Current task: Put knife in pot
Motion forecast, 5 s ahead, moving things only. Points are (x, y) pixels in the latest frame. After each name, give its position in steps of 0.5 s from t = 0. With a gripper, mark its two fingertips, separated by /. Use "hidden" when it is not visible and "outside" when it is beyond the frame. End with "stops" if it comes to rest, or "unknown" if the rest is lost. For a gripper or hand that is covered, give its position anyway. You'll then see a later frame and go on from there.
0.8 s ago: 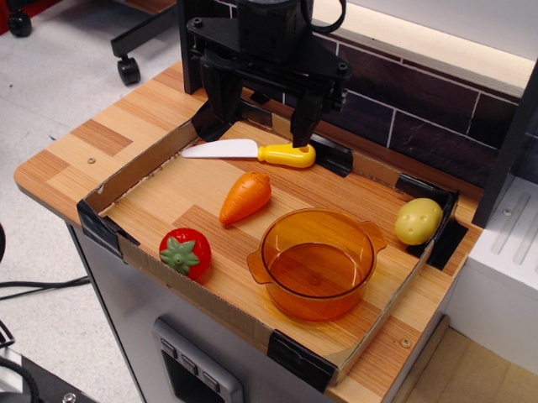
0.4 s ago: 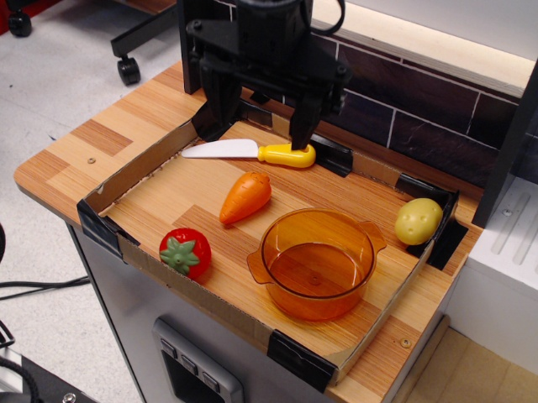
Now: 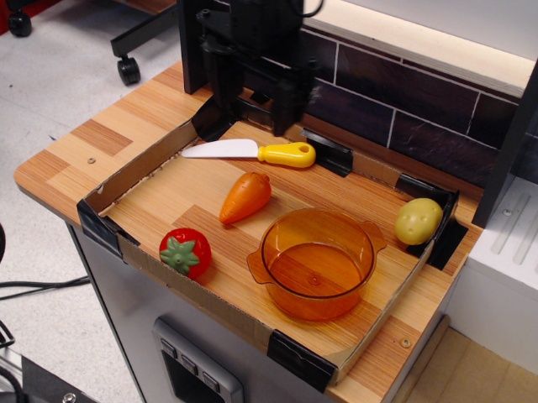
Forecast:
toy knife with yellow handle: (252, 153) (252, 153) (252, 153) (252, 153) (252, 153) (252, 156) (250, 160) (252, 152) (264, 127) (284, 149) (265, 197)
black robot gripper: (227, 109)/(281, 133) (260, 104)/(287, 141) (268, 113)/(293, 148) (269, 127)/(295, 161) (269, 140)/(295, 173) (274, 149)/(294, 176) (280, 156)/(294, 174) (285, 152)/(292, 169) (301, 131)/(303, 146) (327, 154)/(328, 172) (316, 209)/(314, 228)

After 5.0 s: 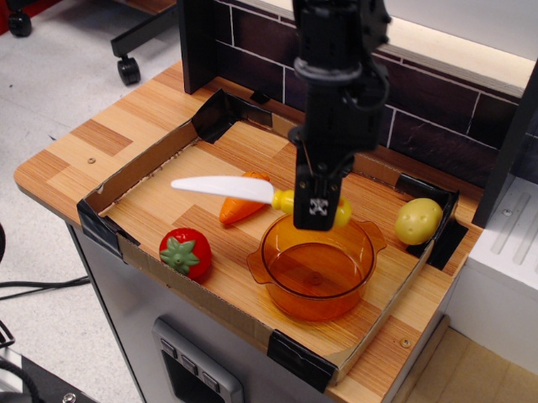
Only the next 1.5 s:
toy knife with yellow handle: (265, 197) (270, 221) (288, 248) (288, 248)
black robot gripper: (316, 209)/(314, 228) (321, 228)/(319, 254) (326, 224)/(336, 275) (340, 192)/(355, 238)

